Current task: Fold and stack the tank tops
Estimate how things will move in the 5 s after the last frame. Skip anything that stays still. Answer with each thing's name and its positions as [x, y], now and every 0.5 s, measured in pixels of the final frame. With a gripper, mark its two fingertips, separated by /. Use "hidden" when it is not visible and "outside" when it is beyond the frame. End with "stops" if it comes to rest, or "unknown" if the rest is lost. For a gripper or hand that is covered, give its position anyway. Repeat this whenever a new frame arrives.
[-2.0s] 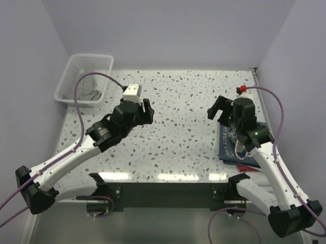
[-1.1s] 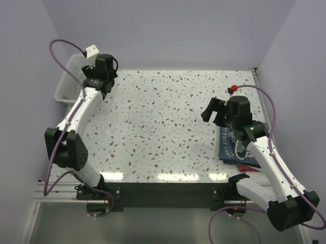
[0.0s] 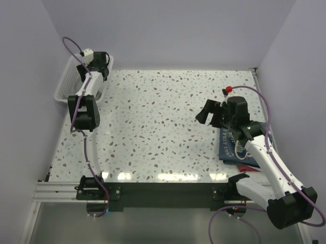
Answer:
grey tank top: [86, 86] [86, 86] [86, 86] [86, 86] [88, 86] [92, 66] [133, 45] [156, 98] [163, 119] stops
robot's left gripper: [82, 80]/[93, 76] [85, 80]/[96, 77] [84, 84]/[94, 81] [85, 83]/[88, 82] [89, 78]/[89, 77] [84, 47]/[85, 46] [120, 19]/[122, 19] [127, 79]/[139, 75] [137, 126]/[140, 125] [124, 120]/[128, 118] [125, 120]/[129, 118]
robot's right gripper: [196, 117]/[212, 120] [196, 117]/[211, 120] [195, 117]/[210, 121] [195, 118]/[210, 121] [194, 117]/[209, 120] [193, 116]/[208, 119] [194, 113]/[209, 115] [194, 113]/[210, 116] [174, 139]/[183, 137] [158, 142]/[165, 139] [163, 145]/[165, 144]

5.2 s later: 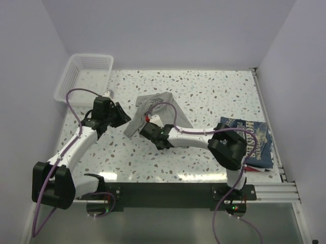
grey tank top: [163, 119] [164, 120] [164, 121] [164, 121] [164, 121] [161, 104] [162, 88] [166, 85] [152, 65] [155, 25] [159, 94]
robot's left gripper: [127, 120]/[130, 119] [138, 131]/[141, 130] [151, 143]/[159, 142] [157, 147]/[164, 146] [162, 144]/[162, 144] [141, 84]/[141, 84] [81, 36]/[81, 36] [106, 14]/[106, 14] [111, 3]/[111, 3] outside [122, 116]/[122, 116]
robot's right gripper: [164, 143]/[164, 143] [167, 115]/[167, 115] [185, 114]/[185, 114] [189, 115]/[189, 115] [194, 114]/[194, 114] [209, 83]/[209, 83] [262, 43]/[262, 43] [230, 27]/[230, 27] [203, 6]/[203, 6] [228, 12]/[228, 12] [209, 128]/[209, 128]

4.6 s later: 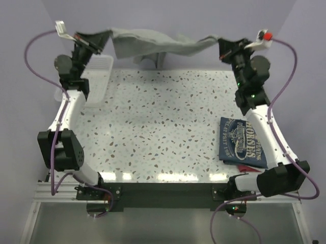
grey tank top: [155, 45] [160, 107] [161, 115] [163, 122] [164, 124] [165, 126] [166, 128] stops
robot's left gripper: [110, 30]/[110, 30] [121, 123]/[121, 123] [120, 149]/[120, 149] [121, 159]/[121, 159] [123, 159]/[123, 159] [125, 157]/[126, 156] [124, 158]/[131, 154] [132, 134]/[137, 131] [133, 123]/[138, 119] [132, 126]/[137, 122] [131, 122]/[136, 118]
robot's right gripper: [220, 39]/[220, 39] [210, 132]/[210, 132] [210, 151]/[210, 151] [213, 165]/[213, 165] [216, 160]/[216, 160] [217, 159]/[217, 159] [213, 151]/[223, 157] [192, 139]/[201, 142] [186, 127]/[195, 130] [192, 135]/[203, 139] [193, 138]/[205, 141]

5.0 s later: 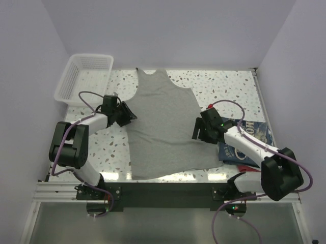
robot's left gripper: [131, 122]/[136, 118] [122, 111]/[127, 107] [120, 106]/[124, 104] [121, 104]/[123, 103] [122, 104]/[122, 103] [122, 103]/[122, 103] [121, 103]/[121, 103] [121, 102]/[121, 102] stops
robot's right gripper: [193, 138]/[205, 141] [158, 148]/[166, 146] [139, 163]/[141, 162] [135, 176]/[137, 175] [130, 183]/[135, 179] [133, 180]/[138, 176] [139, 172]/[139, 172] [140, 169]/[141, 168] [131, 184]/[133, 182] [127, 179]/[130, 177] [129, 177]/[134, 173]

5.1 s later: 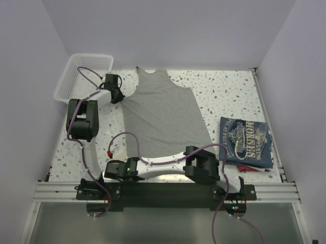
grey tank top: [167, 128] [166, 128] [165, 127] [160, 126] [161, 126] [165, 126] [167, 126] [167, 126] [167, 126] [167, 126] [165, 124]
robot's left gripper: [121, 100]/[121, 100] [120, 100]/[120, 100] [119, 99]/[119, 99] [114, 95]/[114, 95] [121, 87]/[121, 87] [138, 89]/[138, 89] [146, 88]/[146, 88] [149, 92]/[149, 92] [147, 88]/[151, 87] [136, 96]/[136, 96] [136, 96]/[136, 96]
robot's right gripper: [130, 176]/[132, 174] [143, 177]/[143, 177] [139, 176]/[139, 176] [126, 176]/[126, 176] [141, 168]/[141, 168] [154, 170]/[154, 170] [160, 172]/[160, 172] [163, 173]/[163, 173] [164, 165]/[169, 163] [144, 162]/[149, 159] [139, 172]/[144, 169]

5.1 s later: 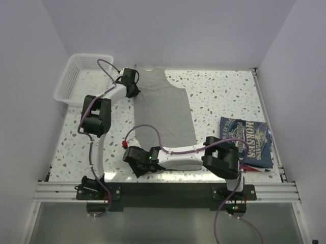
grey tank top: [165, 124] [162, 123] [159, 125] [155, 127] stops
robot's left gripper: [136, 94]/[136, 94] [135, 93]/[135, 93] [135, 91]/[136, 91] [134, 94]/[135, 94] [132, 96]/[137, 94] [147, 97]/[152, 96] [171, 134]/[176, 135] [182, 153]/[187, 155] [185, 170]/[190, 173] [185, 174]/[188, 176] [186, 176]/[187, 176]
robot's right gripper: [136, 173]/[141, 169] [133, 170]/[137, 167] [140, 156]/[145, 153] [129, 169]/[133, 166] [132, 153]/[139, 150] [178, 97]/[184, 98] [179, 96]/[185, 96] [182, 96]/[183, 96] stops

